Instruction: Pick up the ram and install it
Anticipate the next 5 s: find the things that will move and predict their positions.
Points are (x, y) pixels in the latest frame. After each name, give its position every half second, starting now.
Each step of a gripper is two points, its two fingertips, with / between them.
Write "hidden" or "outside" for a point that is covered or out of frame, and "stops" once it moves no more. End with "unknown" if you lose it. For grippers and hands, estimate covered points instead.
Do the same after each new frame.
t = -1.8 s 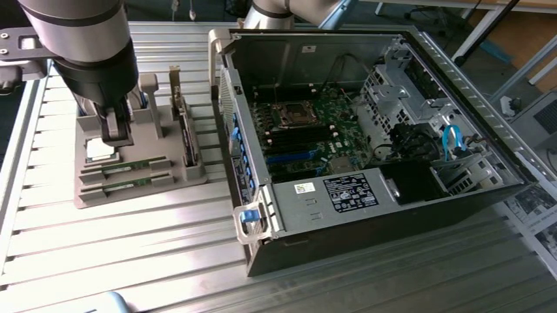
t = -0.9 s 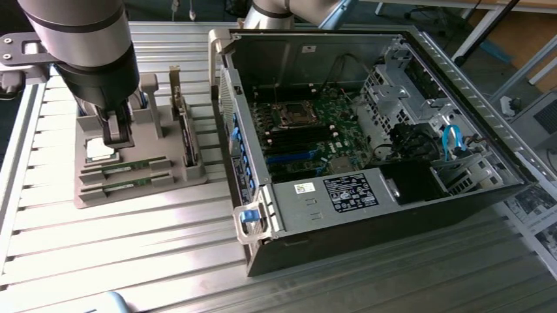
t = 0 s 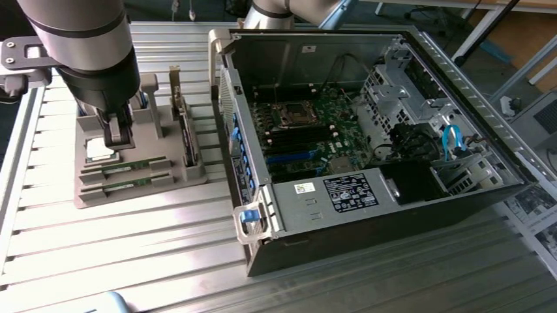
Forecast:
gripper: (124, 129)/(127, 147) (125, 130)/(127, 148) (125, 131)/(128, 149) (126, 132)/(128, 150) (126, 134)/(129, 152) (127, 135)/(130, 153) (127, 136)/(130, 154) stops

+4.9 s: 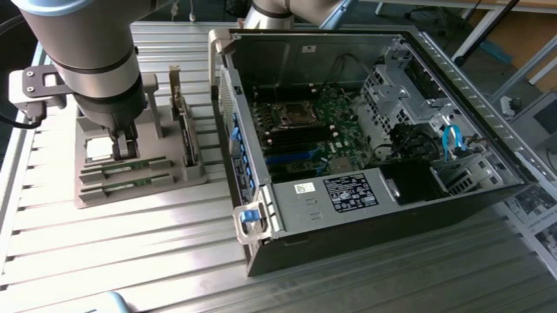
gripper: (129, 139)/(132, 157) (129, 140)/(132, 157) (130, 141)/(133, 158) (130, 142)/(133, 159) (131, 143)/(134, 160) (131, 144)/(134, 161) (131, 144)/(134, 161) (131, 145)/(134, 162) (131, 147)/(134, 164) (131, 149)/(134, 166) (132, 155)/(134, 172)

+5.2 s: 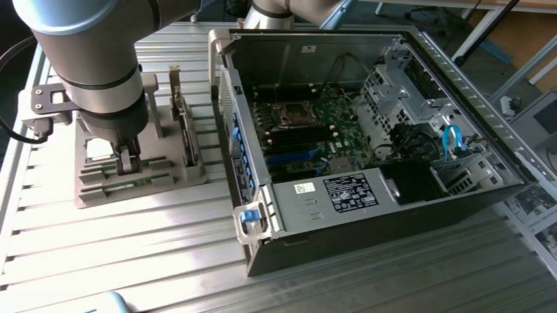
gripper: (132, 157)/(134, 174) (132, 161)/(134, 178) (132, 163)/(135, 179) (132, 164)/(135, 181) (133, 165)/(135, 182) (133, 166)/(135, 183) stops

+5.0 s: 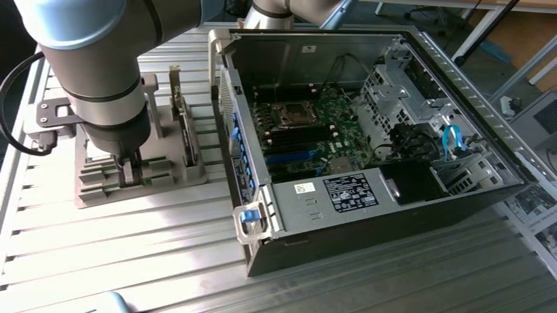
gripper: (134, 170)/(136, 187) (134, 171)/(136, 188) (132, 172)/(134, 189) (130, 173)/(132, 190) (129, 174)/(131, 191) (129, 174)/(131, 191) (130, 180)/(131, 186) stops

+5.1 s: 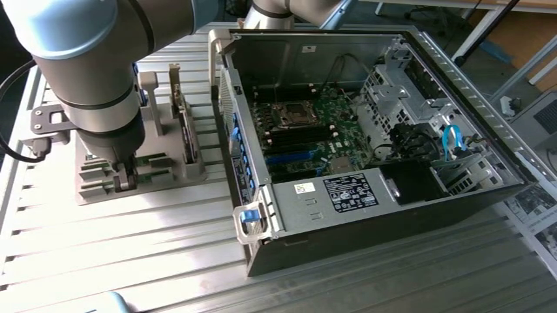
green RAM stick: (125, 181) (125, 180) (125, 179) (124, 178) (123, 177) (123, 176) (122, 174) (121, 172) (120, 170) stops
gripper: (130, 182)/(130, 184) (130, 181)/(130, 183) (129, 180)/(130, 182) (129, 178)/(129, 180) (128, 177)/(128, 178) (127, 175)/(128, 177) (127, 173)/(127, 175) (126, 172)/(126, 173) (125, 170)/(125, 172) stops

